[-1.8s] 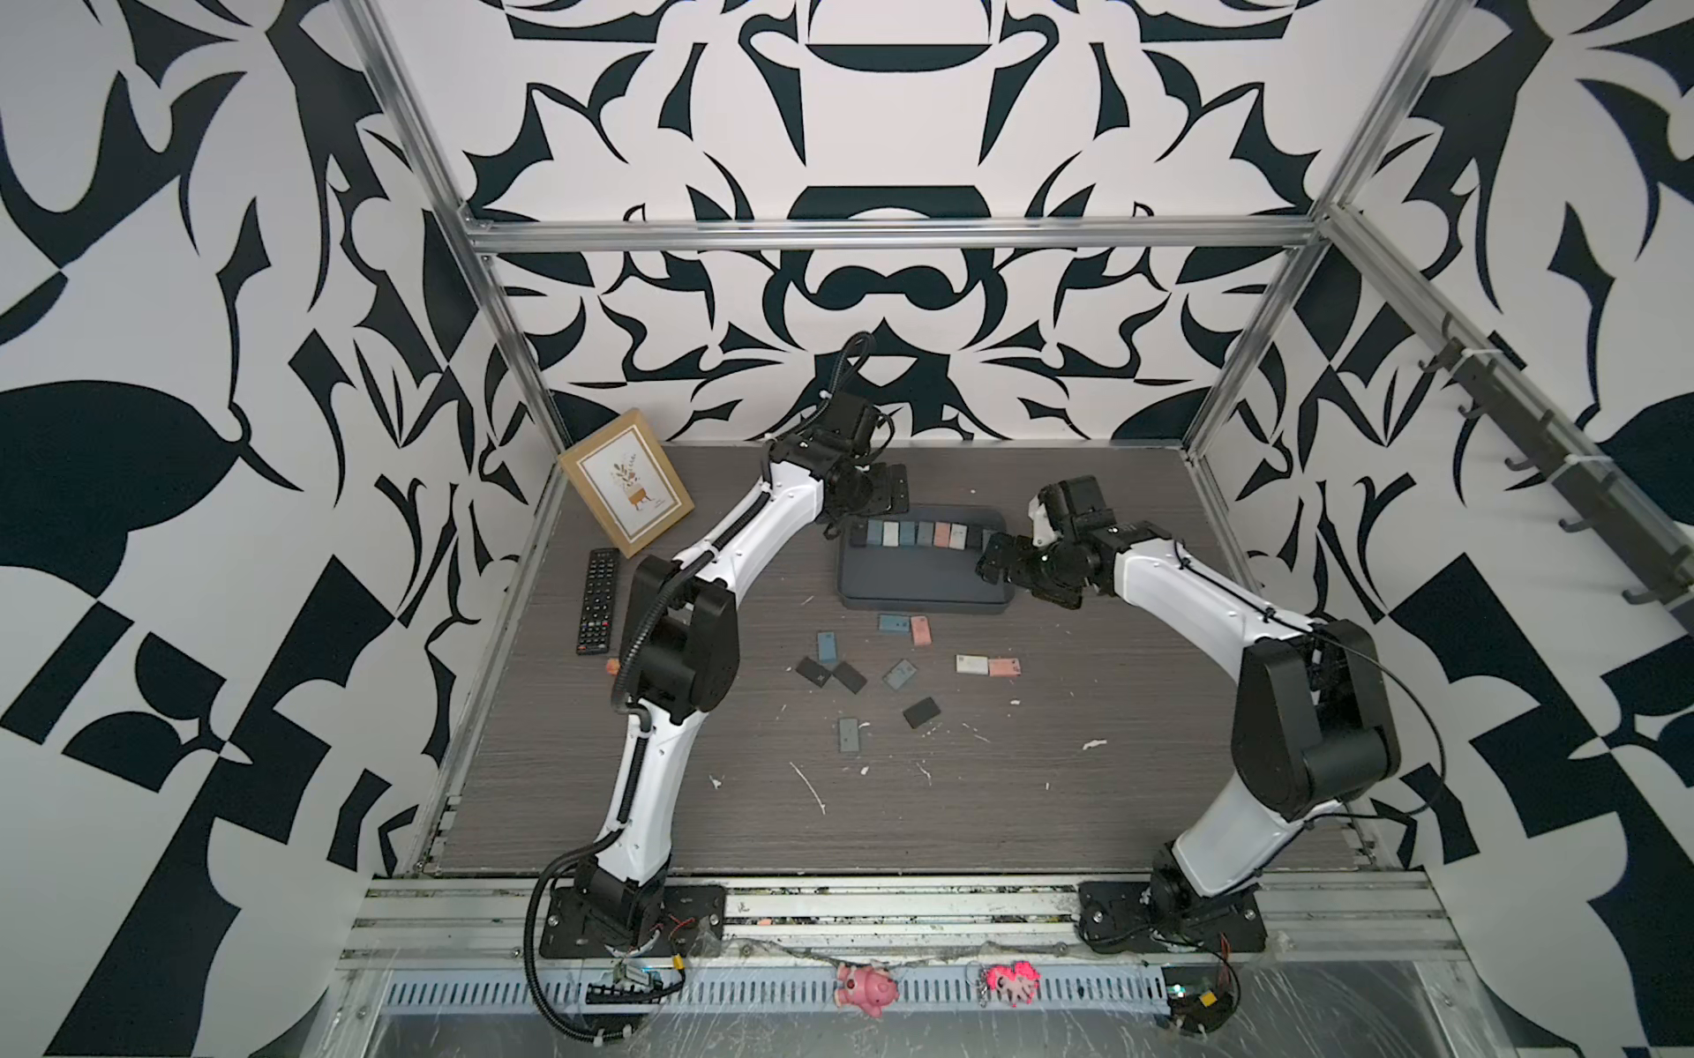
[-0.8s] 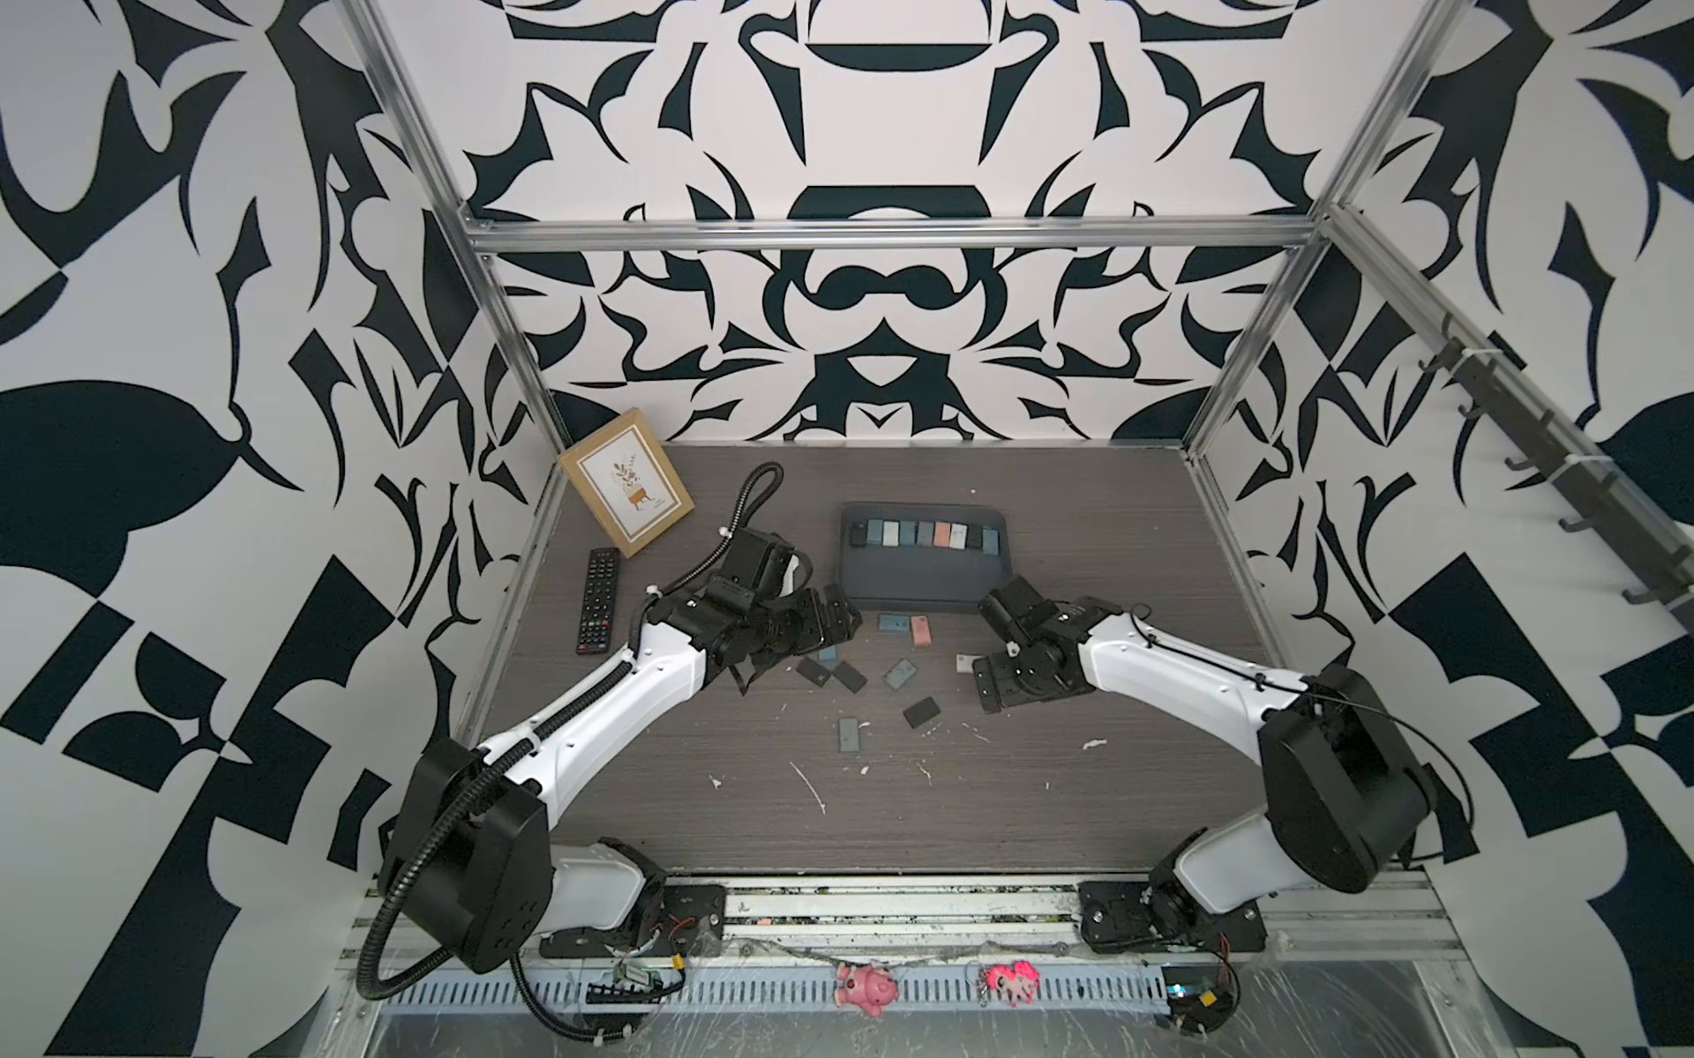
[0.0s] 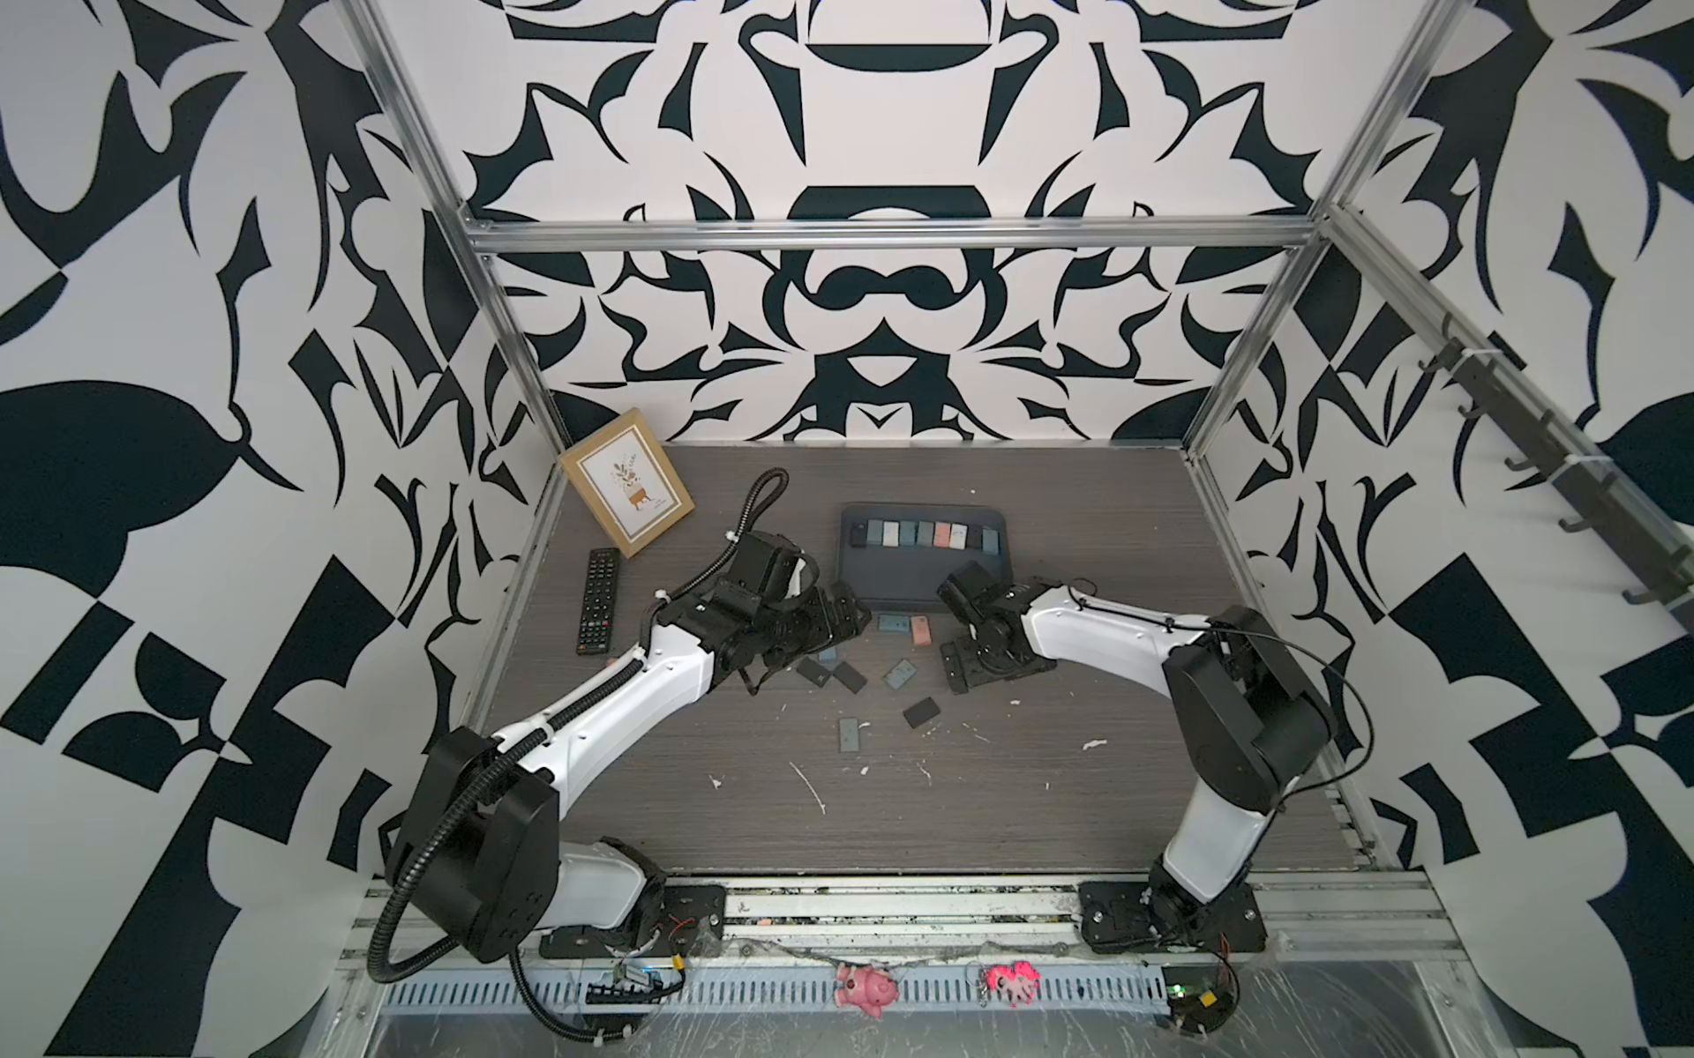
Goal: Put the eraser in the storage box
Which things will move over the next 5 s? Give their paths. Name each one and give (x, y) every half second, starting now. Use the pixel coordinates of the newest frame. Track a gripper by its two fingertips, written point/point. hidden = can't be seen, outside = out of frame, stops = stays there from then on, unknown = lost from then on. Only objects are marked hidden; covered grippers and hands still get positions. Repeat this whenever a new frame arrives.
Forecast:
white eraser: hidden (971, 664) (971, 664) (971, 664) hidden hidden hidden hidden (971, 664) (980, 589) (980, 567)
robot's left gripper: (814, 642)/(870, 617) (820, 646)/(878, 622) (836, 643)/(893, 621) (837, 646)/(894, 623) (837, 646)/(894, 622) (838, 646)/(894, 623) (838, 646)/(894, 623) (838, 646)/(895, 624) (837, 646)/(894, 625) (850, 581)/(907, 562) (870, 567)/(922, 548)
robot's right gripper: (963, 676)/(1026, 660) (961, 655)/(1012, 646) (955, 659)/(996, 650) (948, 663)/(981, 654) (952, 667)/(975, 663) (960, 673)/(982, 670) (953, 666)/(976, 663) (948, 657)/(966, 654) (956, 659)/(970, 657) (972, 575)/(986, 576) (971, 564)/(983, 564)

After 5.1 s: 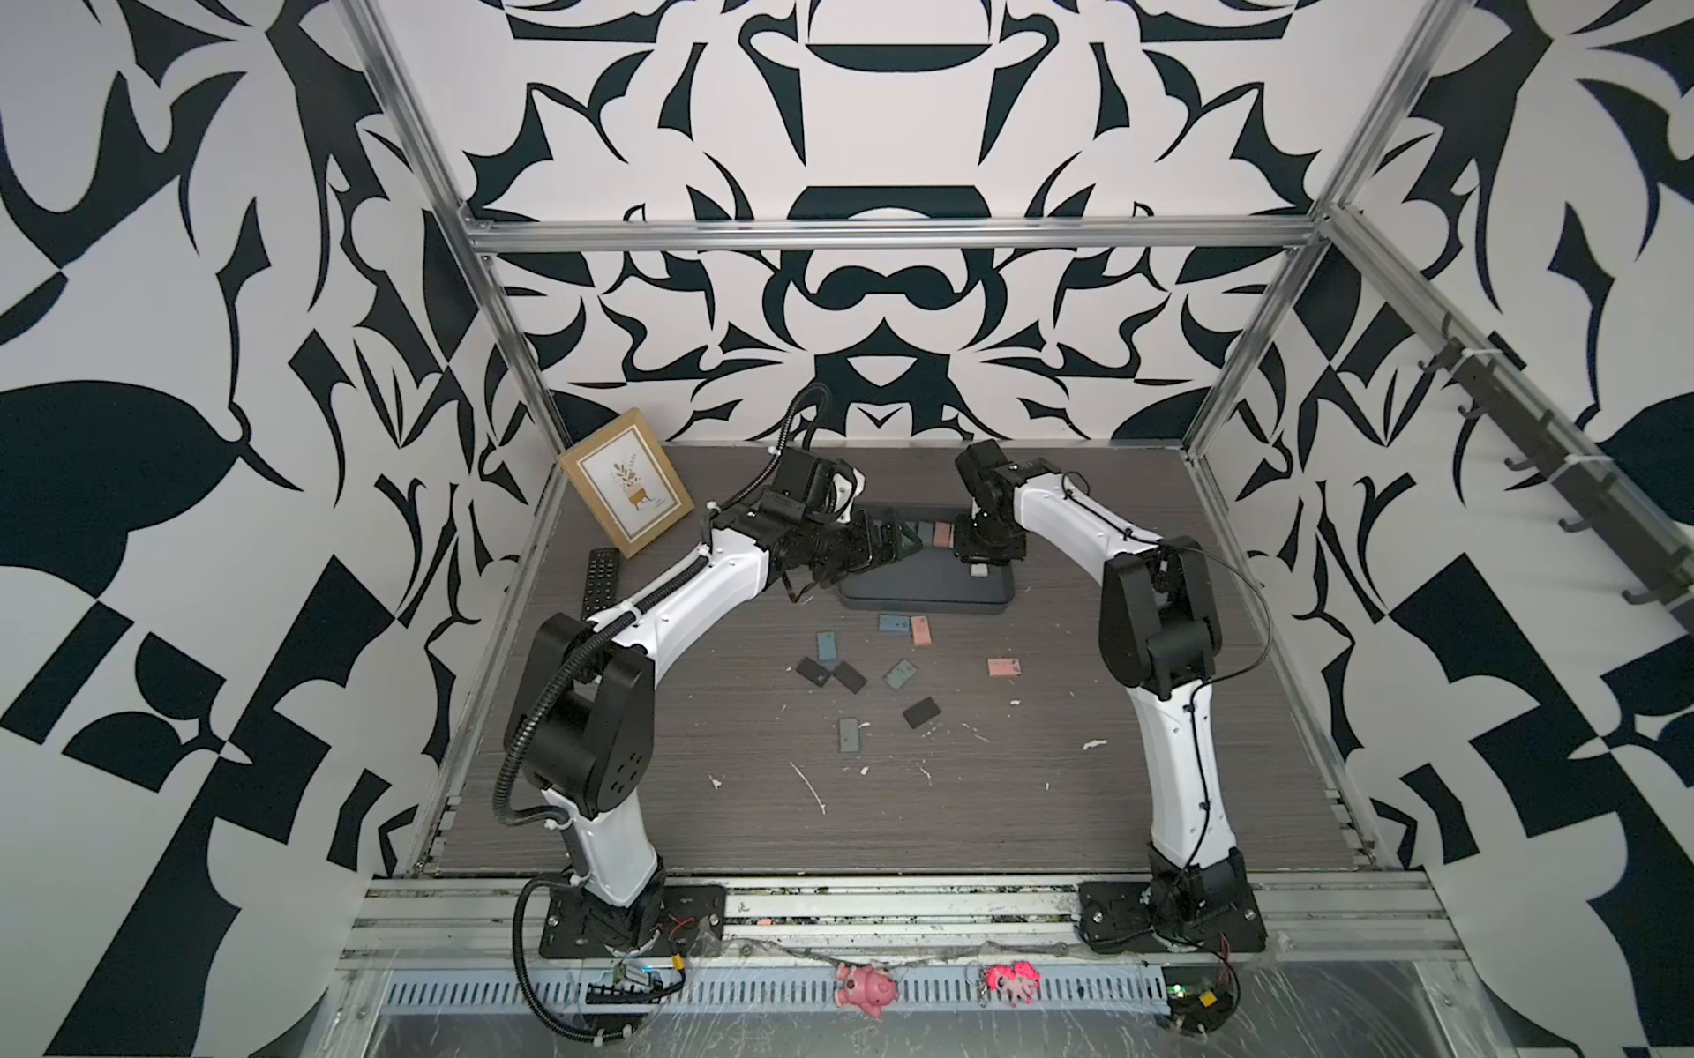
robot's left gripper: (867, 565)/(919, 545) (865, 565)/(915, 545) (866, 565)/(916, 545) (867, 566)/(917, 545) (867, 565)/(917, 545) (867, 565)/(916, 545) (848, 570)/(901, 552) (805, 607)/(865, 589) (820, 672)/(880, 647) (839, 694)/(896, 663) (842, 681)/(899, 653)
robot's right gripper: (969, 560)/(982, 561) (979, 559)/(992, 559) (985, 562)/(999, 563) (982, 560)/(1002, 560) (981, 555)/(1003, 555) (977, 544)/(1002, 544) (960, 527)/(999, 527) (944, 528)/(1008, 523) (959, 597)/(1026, 587) (985, 621)/(1052, 615) (986, 621)/(1054, 616)

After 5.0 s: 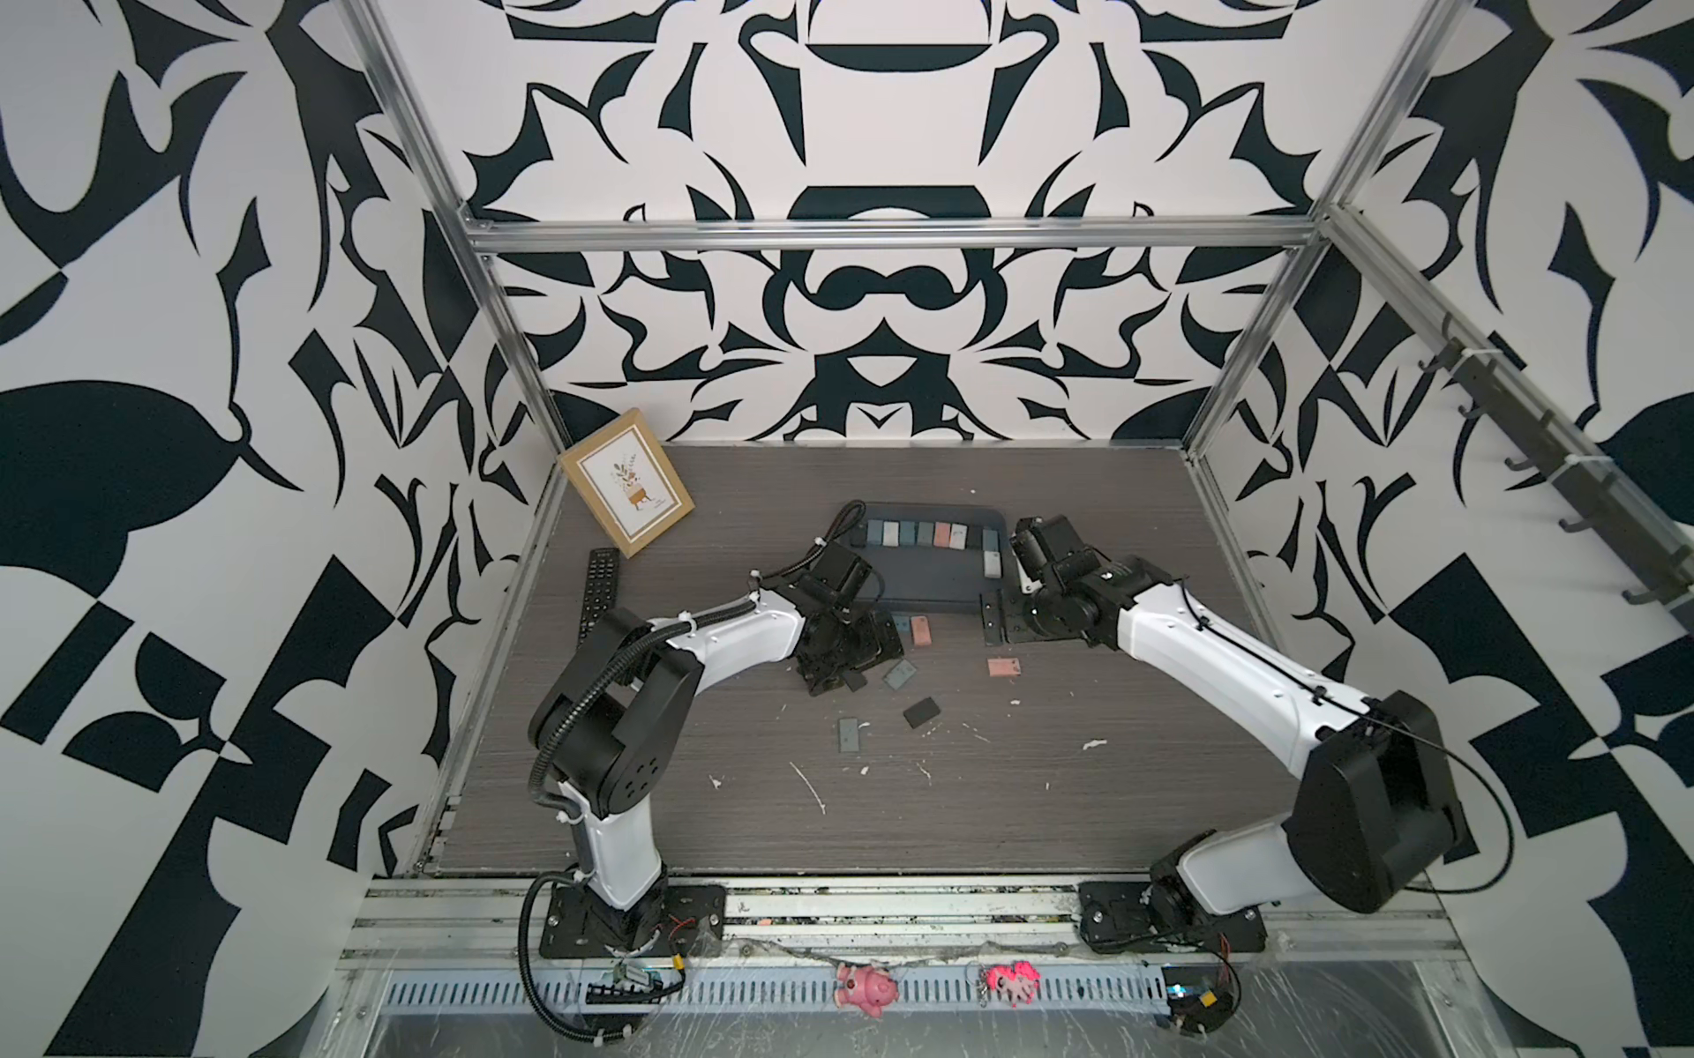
robot's left gripper: (842, 681)/(899, 653) (826, 673)/(883, 654) (837, 670)/(891, 656) (845, 672)/(898, 660) (839, 672)/(883, 671) (833, 675)/(870, 679) (845, 673)/(874, 677) (848, 675)/(868, 678) (864, 662)/(881, 665) (922, 556)/(938, 558) (945, 552)/(960, 553)
robot's right gripper: (986, 621)/(1054, 616) (989, 621)/(1056, 616) (989, 625)/(1056, 620) (994, 622)/(1062, 619) (999, 620)/(1066, 618) (996, 625)/(1063, 624) (996, 624)/(1063, 624) (996, 623)/(1063, 623) (1000, 620)/(1066, 623) (1021, 600)/(1085, 615) (1035, 586)/(1096, 608)

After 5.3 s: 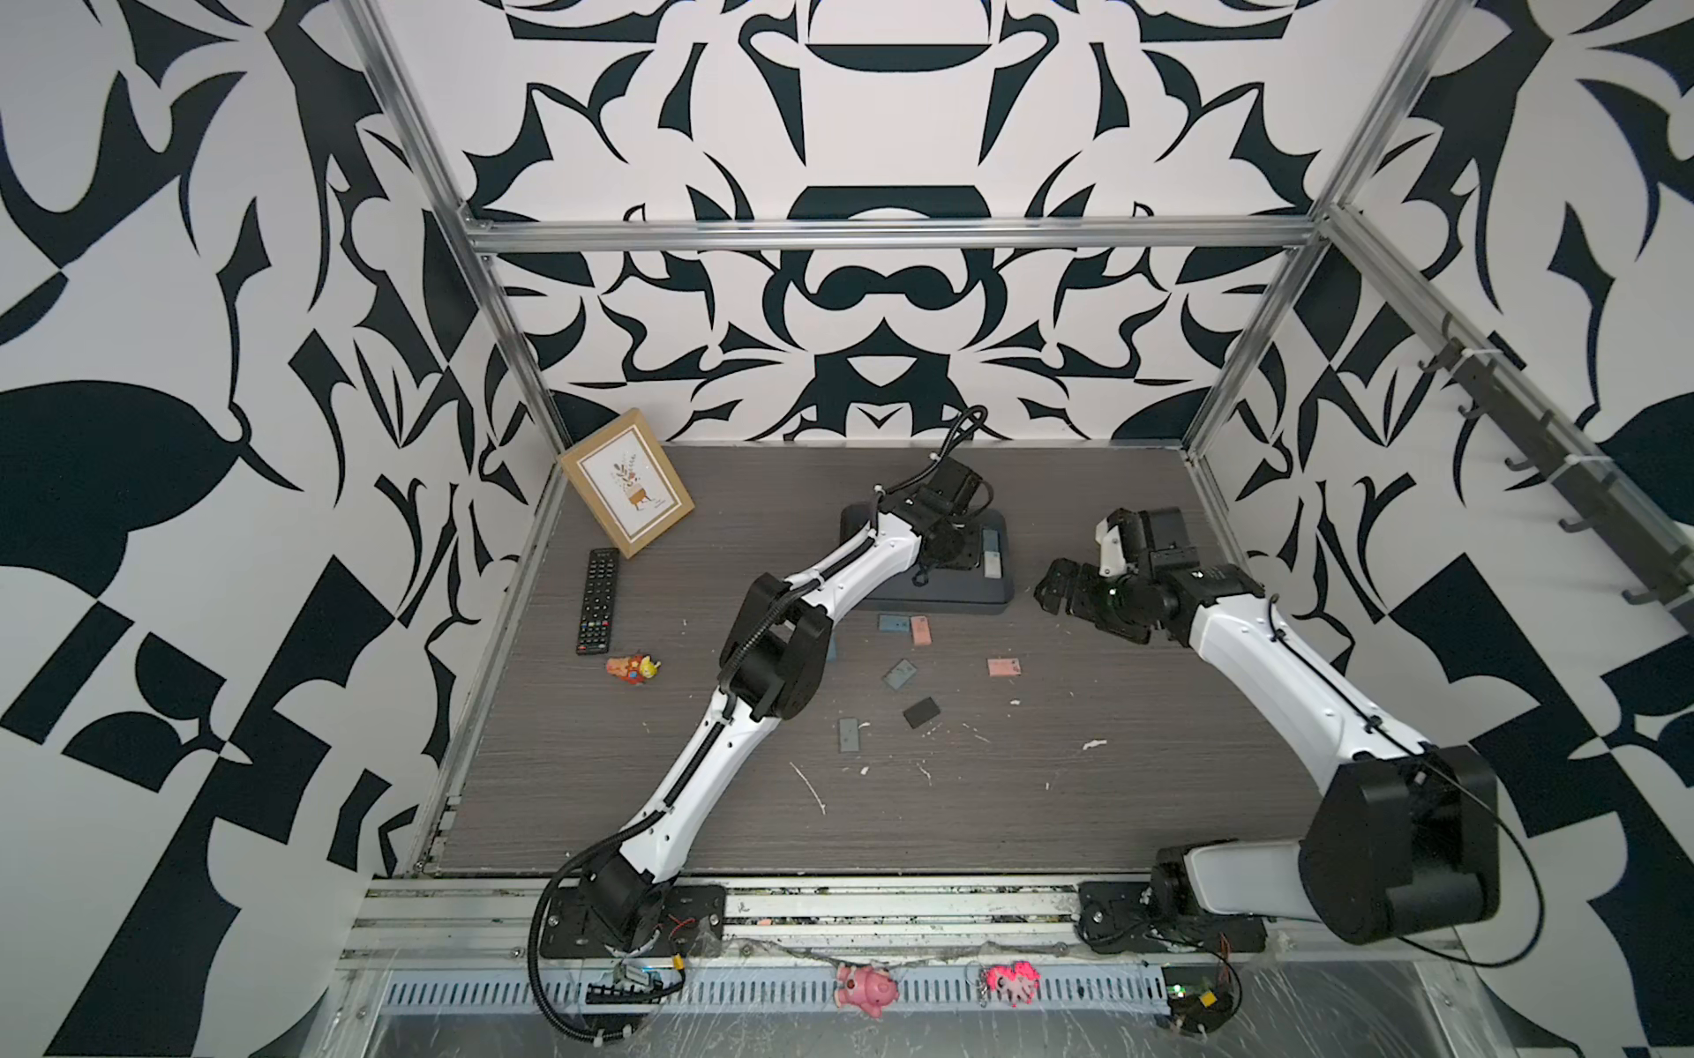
robot's left gripper: (958, 552)/(972, 553) (963, 552)/(976, 552) (962, 558)/(977, 558) (963, 561)/(978, 561) (962, 564)/(980, 564) (962, 565)/(986, 565) (966, 568)/(991, 565) (970, 566)/(997, 562) (974, 560)/(1003, 555) (938, 543)/(996, 533) (833, 561)/(889, 543)
robot's right gripper: (1037, 592)/(1097, 615) (1039, 596)/(1099, 619) (1040, 598)/(1099, 622) (1039, 596)/(1097, 620) (1038, 595)/(1096, 620) (1038, 596)/(1096, 621) (1038, 604)/(1096, 629) (1038, 618)/(1097, 643) (1032, 642)/(1091, 669) (982, 675)/(1043, 696) (979, 666)/(1026, 693)

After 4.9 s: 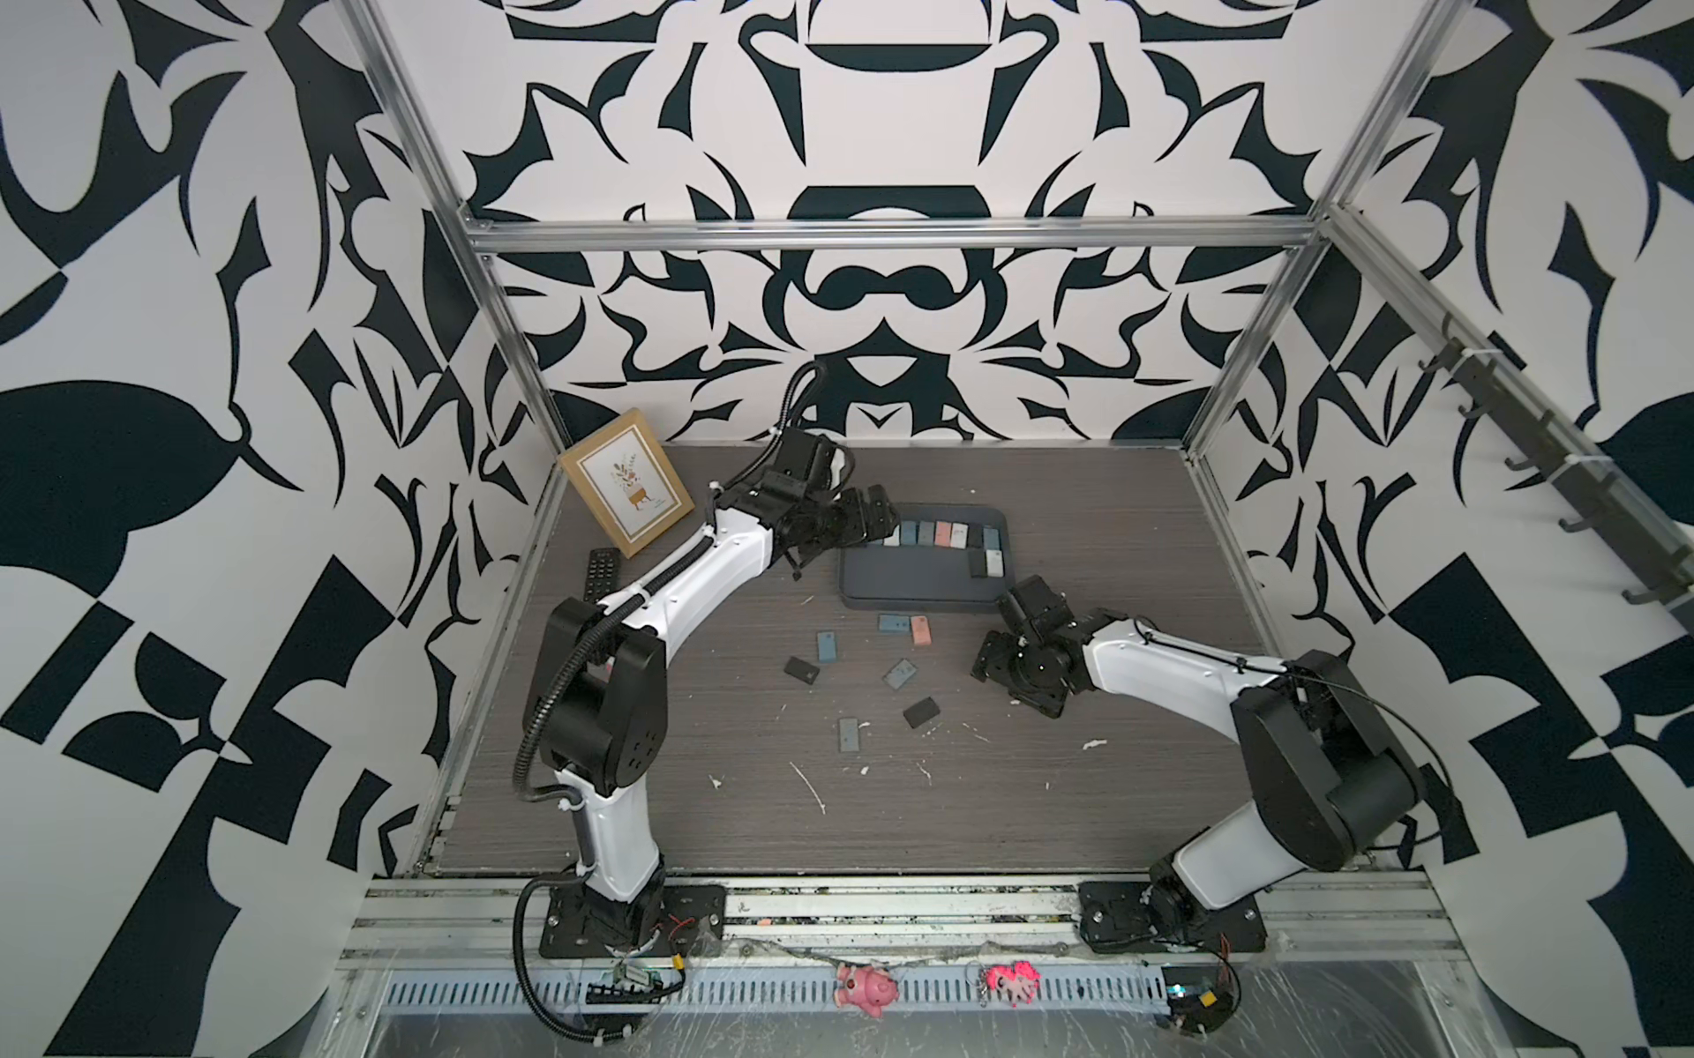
pink eraser: hidden hidden (985, 656) hidden (981, 641) (963, 594) (953, 563) stops
robot's left gripper: (844, 537)/(901, 520) (835, 606)/(889, 586) (836, 608)/(890, 587) (839, 610)/(891, 588) (843, 603)/(895, 582) (850, 568)/(899, 542) (849, 576)/(896, 548) stops
robot's right gripper: (980, 671)/(1029, 697) (974, 649)/(1016, 675) (960, 638)/(999, 654) (976, 652)/(999, 658) (972, 623)/(987, 625) (940, 545)/(953, 547) (945, 549)/(957, 550) (945, 555)/(958, 556) (949, 560)/(964, 561) (949, 561)/(969, 563) (947, 535)/(973, 536)

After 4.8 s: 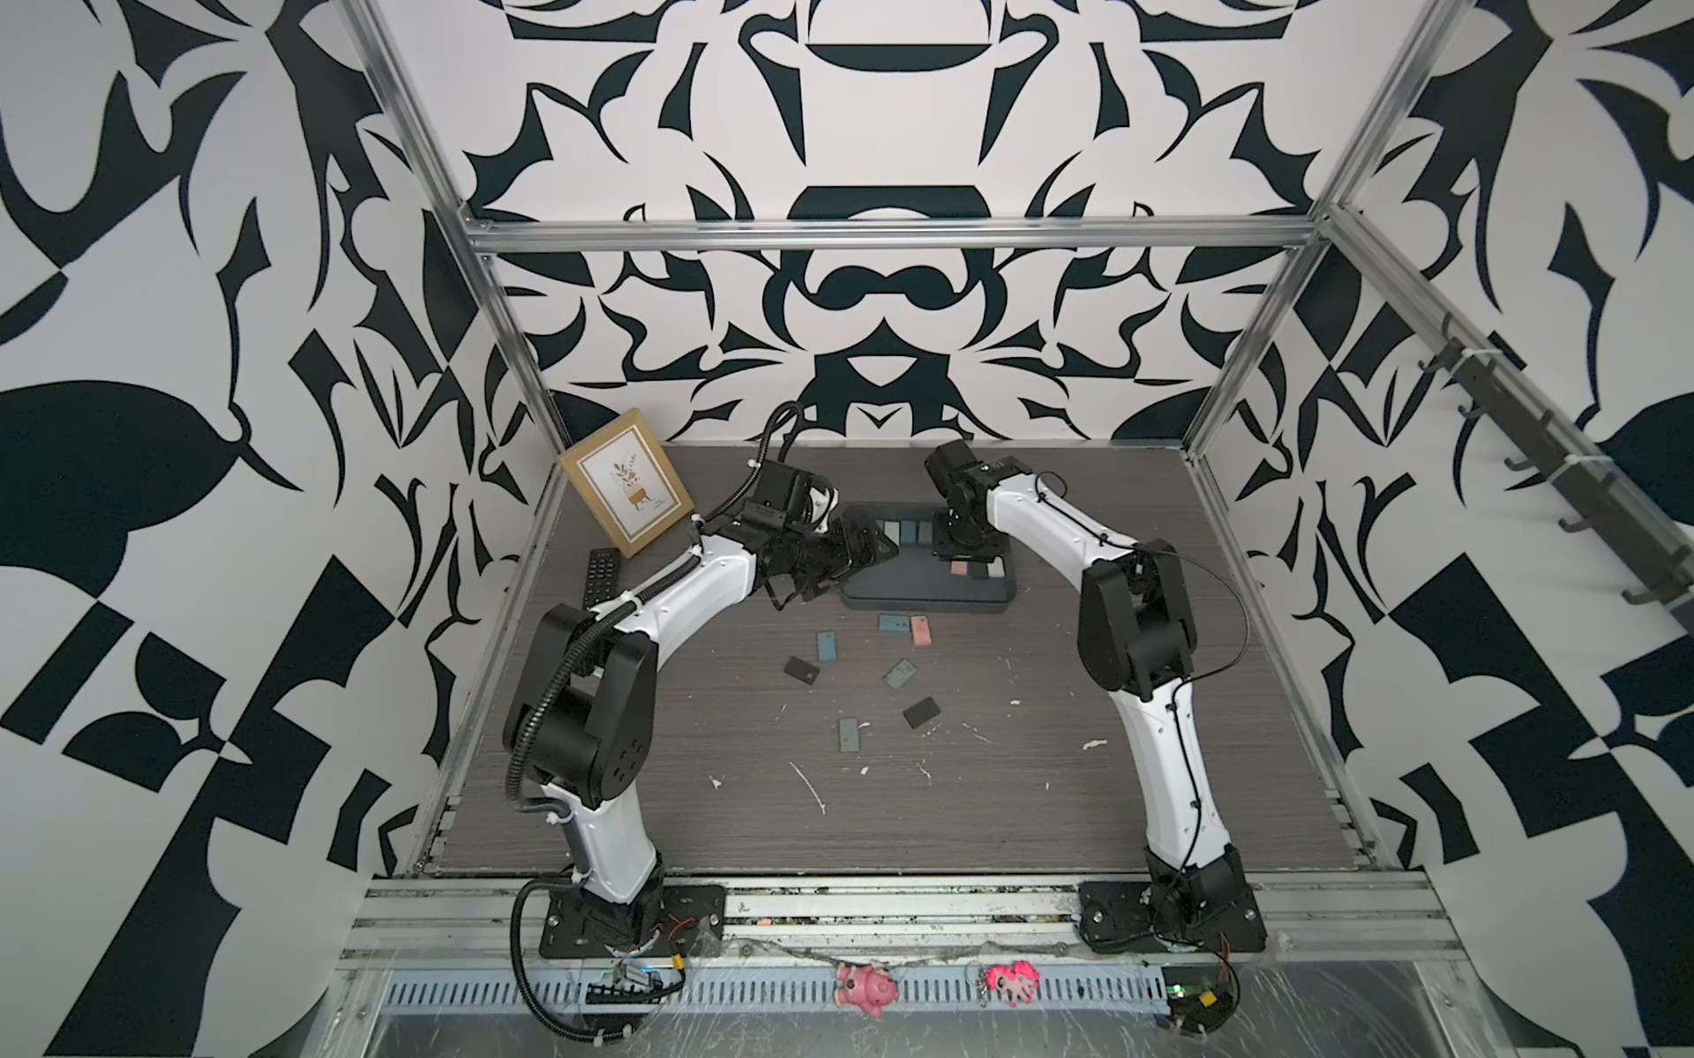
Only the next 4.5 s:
robot's left gripper: (847, 578)/(895, 551) (818, 583)/(874, 565) (755, 590)/(822, 581) (766, 678)/(828, 654) (787, 684)/(843, 652) (798, 660)/(847, 638) (801, 671)/(837, 664) (793, 666)/(823, 665) (793, 661)/(810, 662) (791, 654)/(806, 655)
robot's right gripper: (949, 554)/(973, 555) (951, 513)/(982, 514) (946, 535)/(1012, 535) (925, 623)/(990, 610) (935, 638)/(1001, 628) (936, 643)/(1001, 633) (938, 649)/(1003, 639) (941, 642)/(1007, 633) stops

